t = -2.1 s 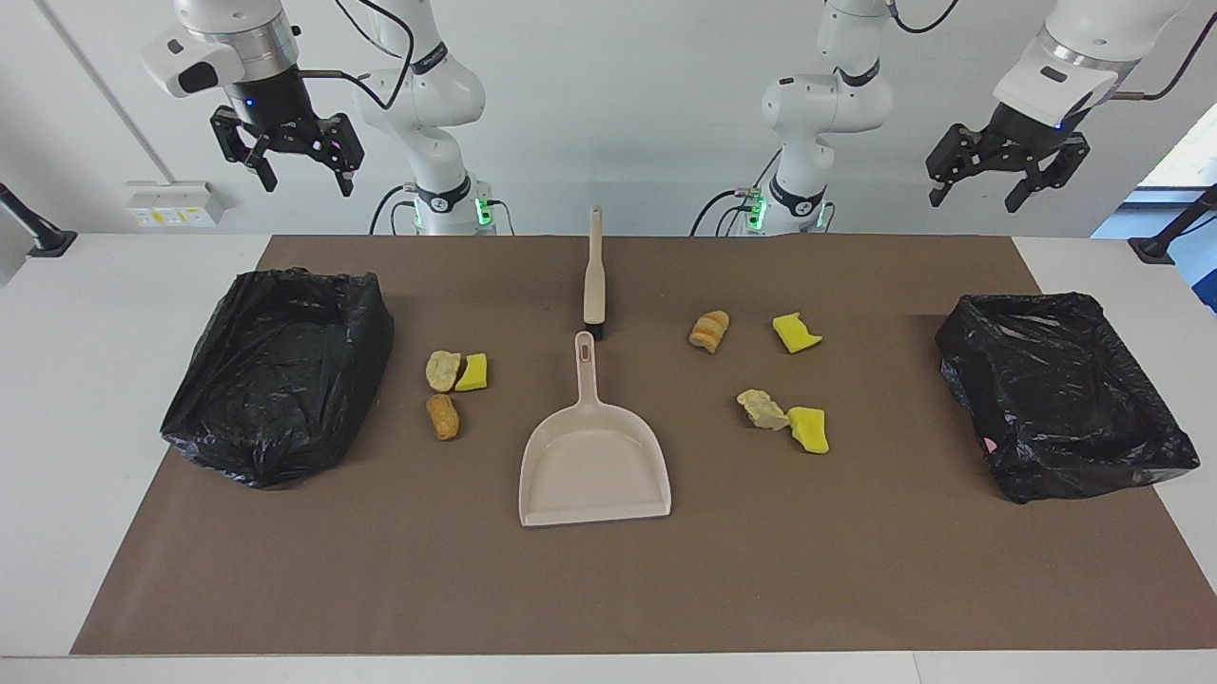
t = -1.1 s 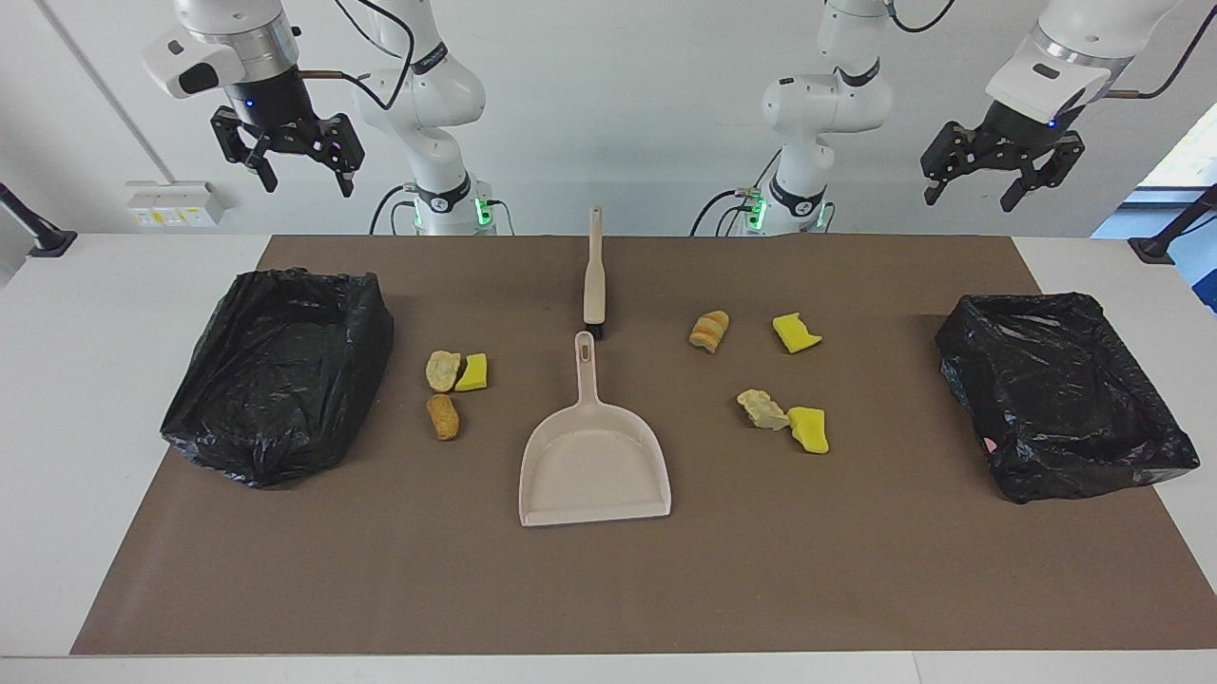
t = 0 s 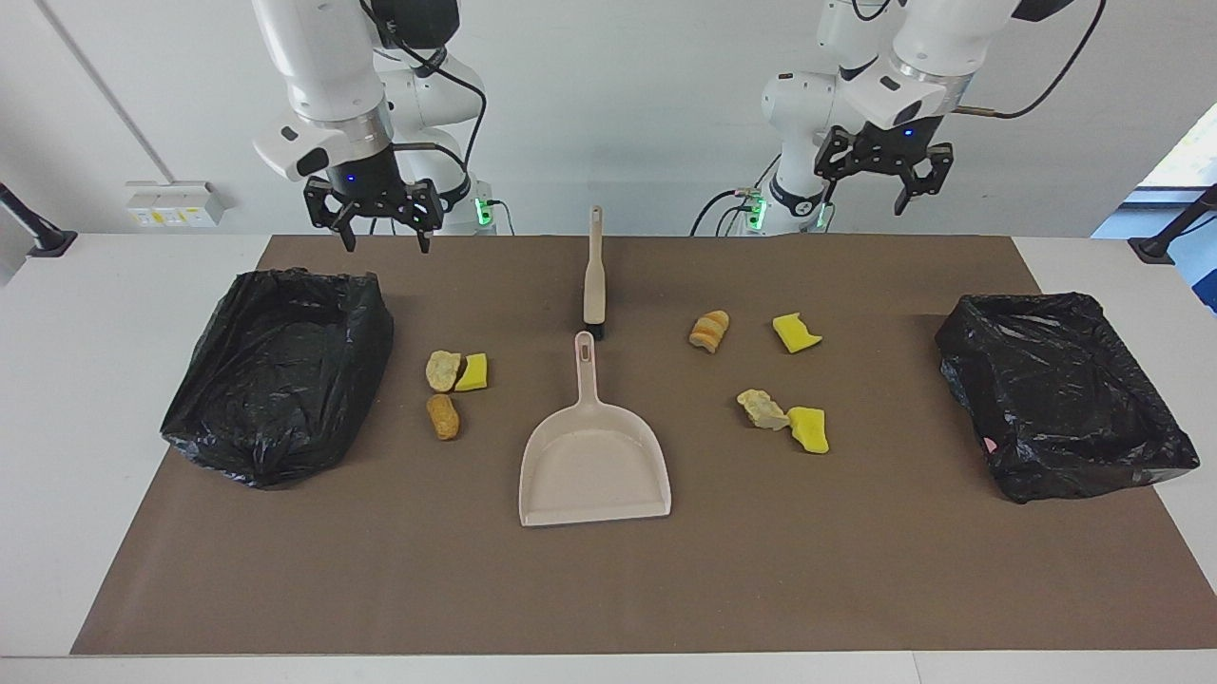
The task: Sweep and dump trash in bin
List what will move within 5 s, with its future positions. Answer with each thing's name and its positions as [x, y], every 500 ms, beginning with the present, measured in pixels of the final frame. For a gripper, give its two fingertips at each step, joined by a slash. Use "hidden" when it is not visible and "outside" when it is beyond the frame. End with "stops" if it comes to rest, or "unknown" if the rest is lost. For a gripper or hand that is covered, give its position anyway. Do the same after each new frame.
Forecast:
beige dustpan: [593, 452] [593, 452] [593, 452] [593, 452] [593, 452] [592, 452] [587, 454] [578, 446] [566, 423] [576, 387] [597, 353]
beige hand brush: [595, 277] [595, 277] [595, 277] [595, 277] hidden hidden hidden hidden [667, 283] [761, 304] [832, 316]
robot's left gripper: [827, 198]/[893, 209] [745, 195]/[804, 204] [663, 212]/[714, 219] [597, 227]/[643, 232] [578, 238]/[621, 243] [584, 245]/[611, 248] [590, 242]/[607, 244] [604, 235]/[616, 235] [676, 243]/[689, 240] [760, 271]/[773, 266] [803, 266]/[814, 260]
robot's right gripper: [358, 250]/[426, 252] [445, 325]/[507, 329] [525, 370]/[581, 371] [549, 367]/[603, 367] [555, 363]/[607, 363] [572, 363]/[605, 363] [576, 368]/[594, 368] [556, 359]/[575, 357] [489, 331]/[506, 321] [488, 328]/[499, 314] [510, 313]/[518, 299]

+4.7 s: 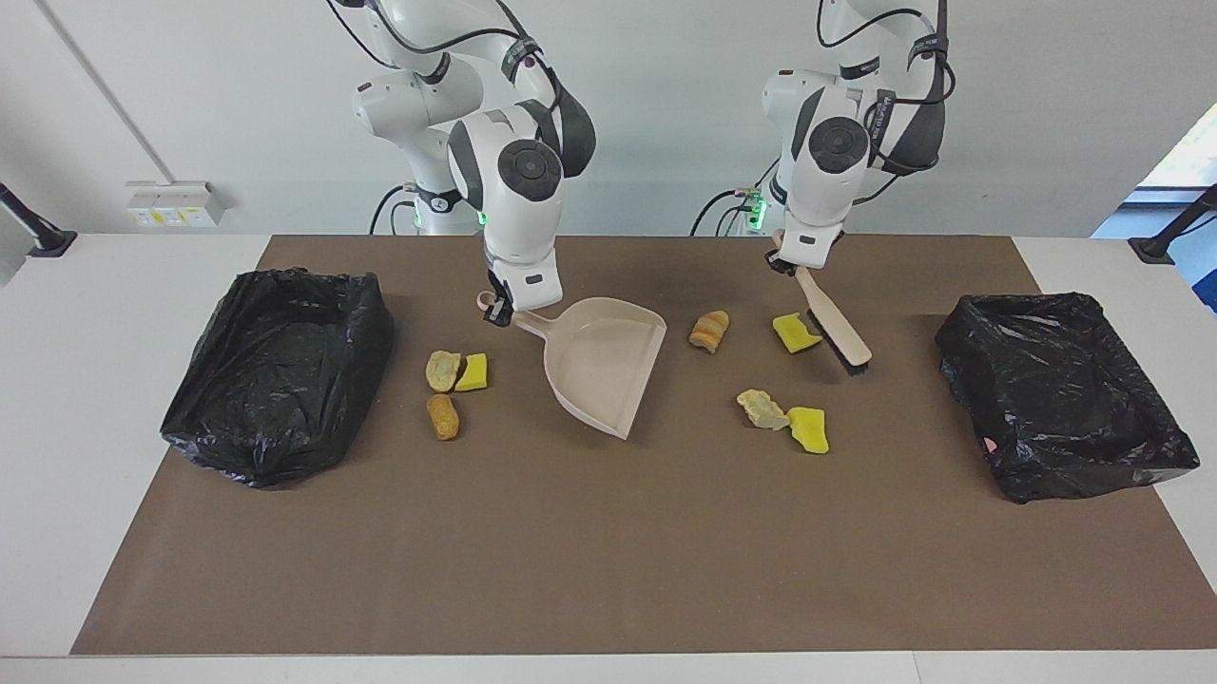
beige dustpan: [593, 361] [601, 345] [608, 337] [612, 336] [612, 336] [613, 337] [622, 341] [646, 346] stops
beige hand brush: [831, 319] [834, 313] [806, 312] [752, 316] [659, 310] [687, 331] [741, 369] [826, 415] [851, 420] [792, 394] [725, 359]
small croissant: [709, 331] [709, 331] [709, 331] [701, 331] [600, 342] [596, 342] [602, 344] [626, 348] stops
yellow sponge piece: [795, 332] [795, 332] [773, 331] [733, 329] [632, 331] [637, 339] [649, 347] [672, 351] [681, 352] [675, 350] [663, 335]
pale crumpled food scrap: [763, 408] [763, 408] [763, 408] [763, 408] [763, 408] [763, 408] [763, 408] [763, 408] [763, 408] [720, 393] [672, 378]
yellow sponge piece: [808, 429] [808, 429] [808, 429] [808, 429] [808, 429] [808, 429] [808, 429] [808, 429] [805, 426] [761, 402] [698, 354]
robot's left gripper: [788, 273]/[800, 267] [797, 265]/[808, 260] [760, 262]/[772, 259] [732, 268]/[744, 267] [649, 261]/[662, 262] [646, 261]/[658, 263] [723, 310]/[737, 311] [831, 365]/[846, 366] [855, 362]/[870, 365] [818, 339]/[831, 344] [741, 305]/[752, 312]
robot's right gripper: [503, 323]/[512, 308] [519, 308]/[526, 295] [543, 304]/[548, 290] [533, 309]/[539, 296] [534, 308]/[539, 295] [533, 308]/[539, 295] [536, 307]/[543, 295] [570, 314]/[576, 301] stops

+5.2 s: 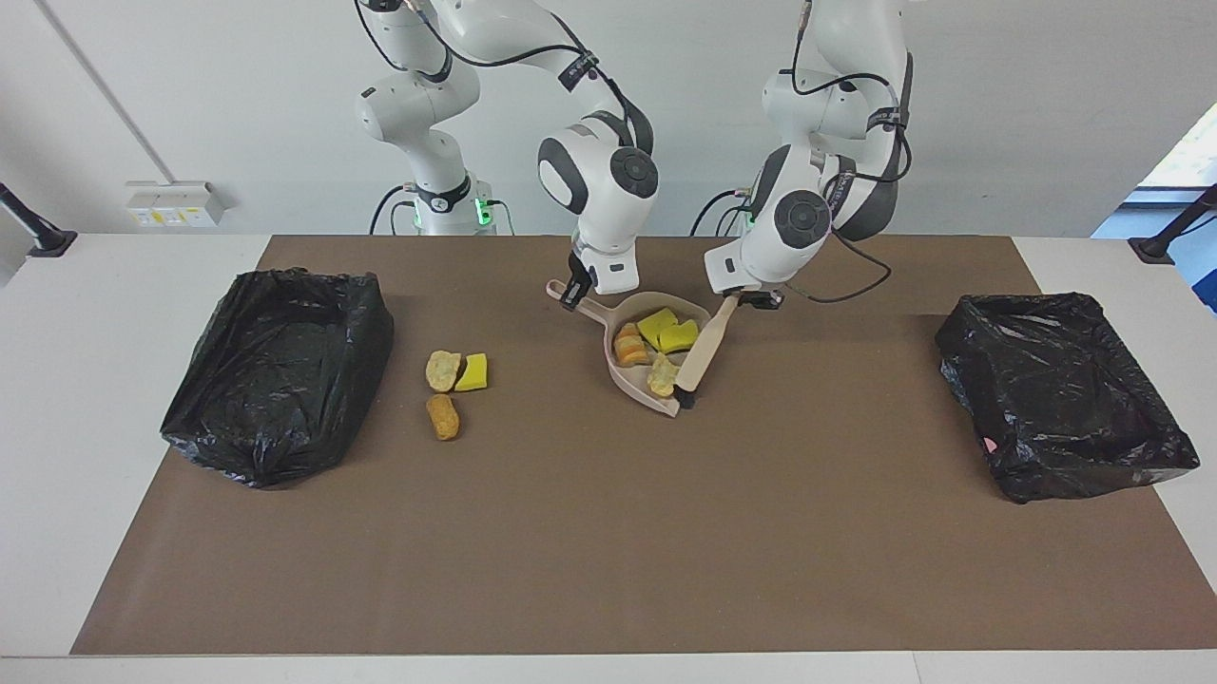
beige dustpan: [650, 346] [650, 346] [650, 346] [641, 349] [583, 355] [447, 354] [336, 345] [223, 337] [179, 336] [169, 335] [153, 322]
beige hand brush: [705, 348] [704, 338] [712, 332] [715, 327] [713, 309] [682, 287] [661, 273] [653, 265] stops
small croissant: [629, 346] [631, 346] [631, 346] [622, 347] [564, 352] [428, 350] [318, 341] [207, 334] [202, 335] [293, 399] [293, 399]
yellow sponge piece: [658, 327] [652, 325] [652, 325] [646, 327] [594, 330] [467, 326] [359, 316] [248, 310] [237, 313] [258, 322] [257, 328]
pale crumpled food scrap: [662, 374] [666, 374] [666, 376] [658, 379] [597, 387] [458, 390] [342, 380] [244, 370] [233, 369] [269, 358] [281, 361]
yellow sponge piece: [679, 336] [675, 331] [678, 332] [676, 333] [640, 336] [522, 331] [413, 321] [304, 316] [280, 324] [291, 327] [293, 325]
robot's left gripper: [728, 296]/[740, 303] [710, 282]/[723, 285] [705, 275]/[718, 276] [707, 261]/[720, 261] [698, 251]/[711, 250] [663, 238]/[676, 236] [639, 228]/[651, 227] [637, 226]/[649, 225] [637, 224]/[648, 224] [630, 238]/[661, 238] [651, 261]/[700, 266]
robot's right gripper: [569, 308]/[577, 297] [569, 308]/[577, 297] [569, 308]/[577, 297] [557, 309]/[566, 297] [480, 307]/[492, 295] [342, 306]/[357, 291] [185, 288]/[202, 275] [73, 272]/[91, 258] [57, 288]/[70, 272] [48, 292]/[59, 274] [8, 260]/[21, 243]

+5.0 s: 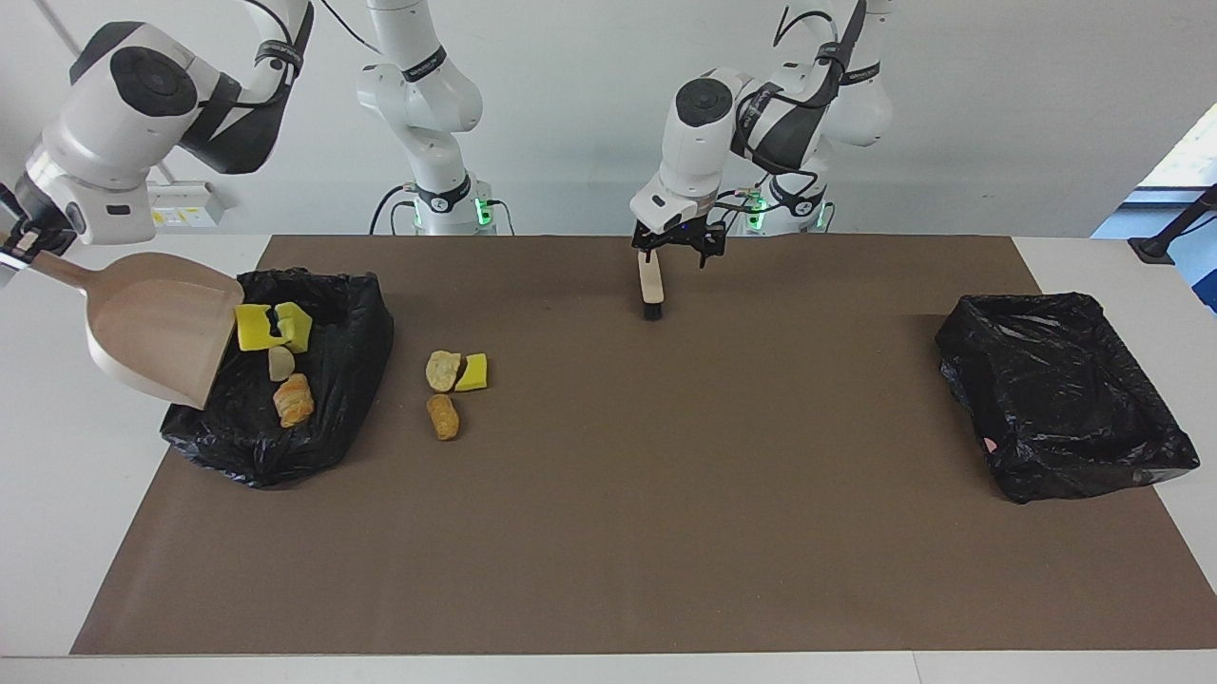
beige dustpan: [152, 323] [164, 314] [303, 346] [451, 380] [578, 404] [638, 412] [681, 418] stops
robot's left gripper: [648, 259]/[696, 263] [727, 252]/[787, 259] [845, 217]/[915, 225] [878, 209]/[950, 216] [909, 212]/[980, 217] [917, 212]/[987, 217] [913, 211]/[983, 217] [911, 214]/[982, 221] [853, 254]/[924, 265] [752, 320]/[816, 329] [681, 346]/[737, 353]
robot's right gripper: [14, 265]/[27, 248] [22, 233]/[43, 220] [217, 254]/[242, 247] [410, 279]/[432, 277] [561, 314]/[580, 314] [637, 333]/[655, 333] [661, 337]/[678, 336] [650, 328]/[697, 325] [631, 252]/[683, 248] [622, 221]/[668, 216] [624, 218]/[667, 217]

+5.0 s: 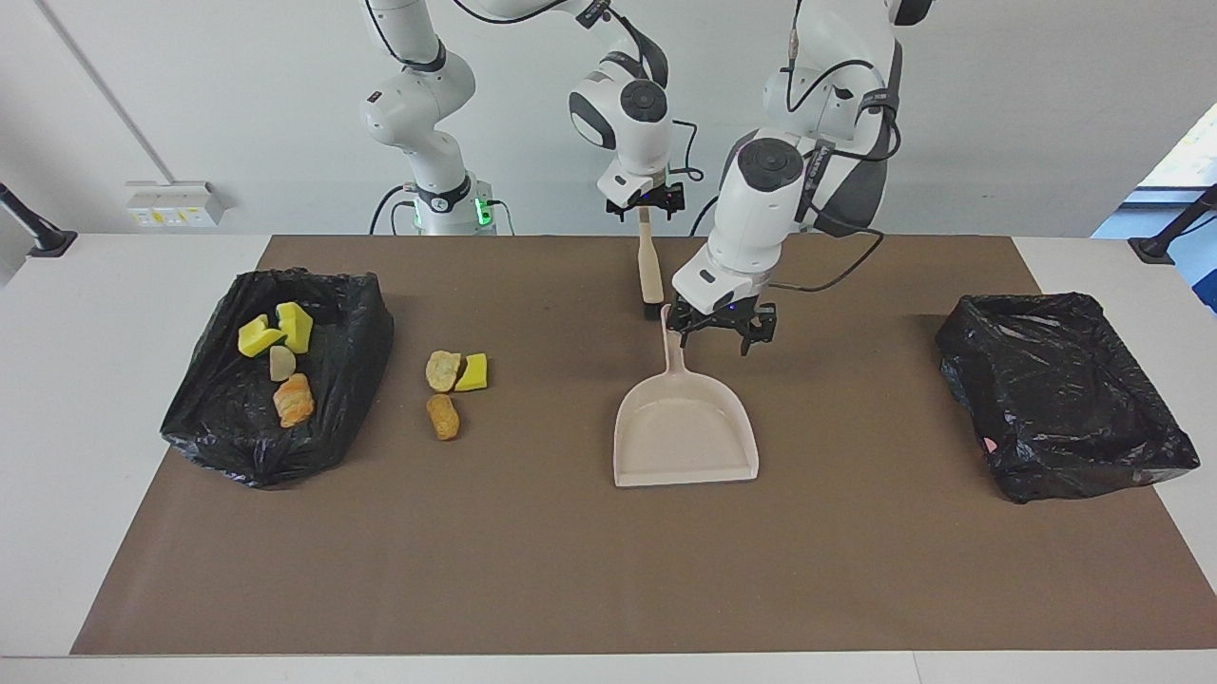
beige dustpan: [683, 418] [683, 418] [683, 418] [683, 418] [680, 420] [673, 420] [664, 417] [656, 401] [651, 368] [654, 352] [656, 356]
beige hand brush: [650, 260] [650, 260] [647, 262] [623, 265] [555, 283] [451, 314] [416, 325] [462, 326] [547, 315] [589, 303] [550, 307]
pale bread chunk: [443, 371] [443, 371] [443, 371] [443, 371] [443, 371] [443, 371] [444, 371] [485, 364] [569, 347] [613, 341] [631, 347]
yellow and green sponge piece: [472, 372] [472, 372] [472, 372] [472, 372] [472, 372] [472, 372] [472, 372] [508, 369] [587, 355] [634, 346] [653, 349]
robot's left gripper: [686, 345]/[742, 351] [663, 349]/[715, 355] [657, 352]/[709, 357] [658, 358]/[706, 362] [668, 361]/[686, 363] [679, 363]/[697, 367] [695, 358]/[710, 367] [701, 354]/[710, 367] [704, 338]/[709, 352] [706, 324]/[710, 338] [709, 326]/[714, 340]
robot's right gripper: [625, 219]/[667, 217] [627, 216]/[664, 216] [640, 220]/[652, 220] [621, 222]/[633, 223] [532, 233]/[546, 235] [435, 260]/[449, 263] [412, 266]/[426, 267] [466, 274]/[479, 273] [547, 258]/[559, 257] [597, 243]/[609, 241] [551, 237]/[564, 235]

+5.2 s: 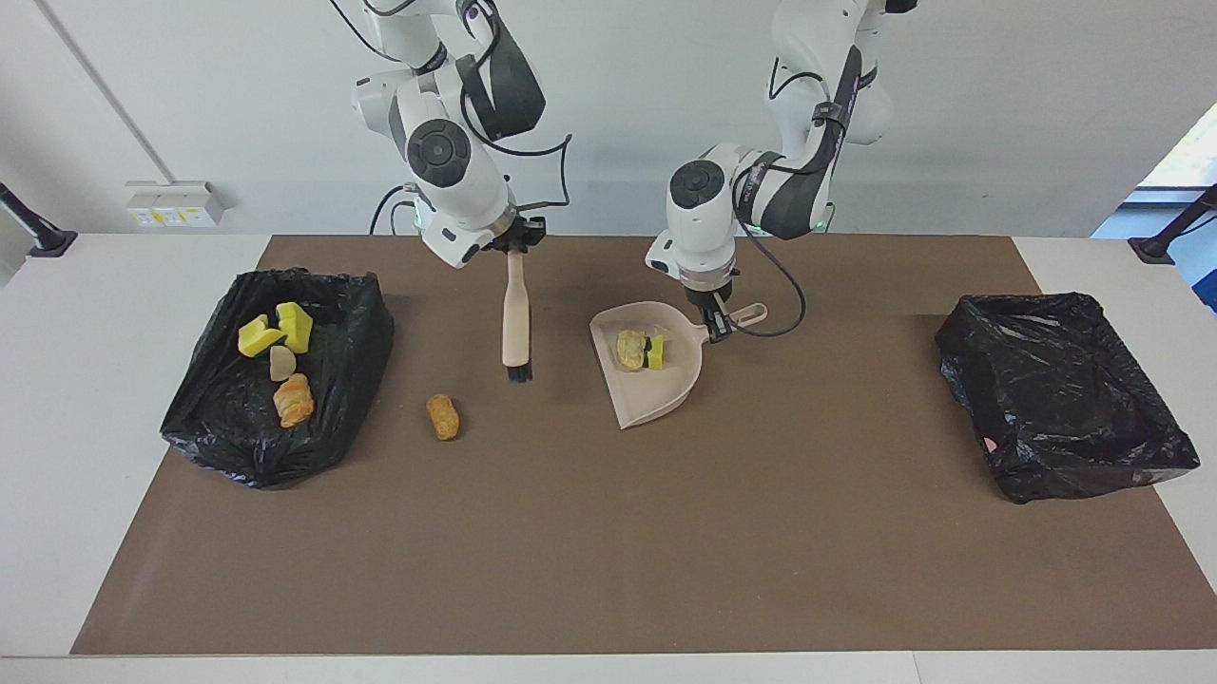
beige dustpan: [656, 359] [643, 370] [633, 369] [638, 364] [640, 360] [643, 357] [646, 361] [670, 365] [766, 363] [913, 367] [1006, 369]
beige hand brush: [515, 313] [404, 381] [426, 386] [487, 361] [543, 340] [596, 316] [546, 306] [553, 288] [585, 274] [600, 270] [597, 272]
pale bread chunk: [631, 350] [616, 361] [607, 359] [611, 354] [622, 349] [646, 344] [643, 351] [663, 353] [758, 354] [903, 355] [993, 353]
yellow and green sponge piece: [654, 352] [639, 361] [630, 361] [635, 355] [643, 349] [663, 344] [666, 349] [686, 353] [785, 353] [931, 353] [1021, 350]
brown nugget: [443, 416] [443, 416] [454, 412] [515, 387] [572, 368] [628, 354] [622, 363] [640, 367] [734, 365] [881, 369] [974, 371]
robot's left gripper: [709, 328]/[715, 341] [695, 336]/[702, 349] [685, 334]/[692, 347] [689, 330]/[695, 343] [692, 326]/[698, 339] [696, 327]/[702, 341] [702, 336]/[707, 349] [726, 342]/[730, 357] [832, 340]/[838, 355] [988, 334]/[1001, 349] [1141, 325]/[1161, 339]
robot's right gripper: [508, 251]/[522, 249] [380, 317]/[396, 316] [401, 326]/[415, 324] [482, 296]/[495, 293] [563, 266]/[575, 262] [581, 258]/[593, 254] [531, 245]/[544, 243] [537, 229]/[550, 228] [594, 212]/[607, 212] [594, 224]/[606, 224] [590, 225]/[602, 225]

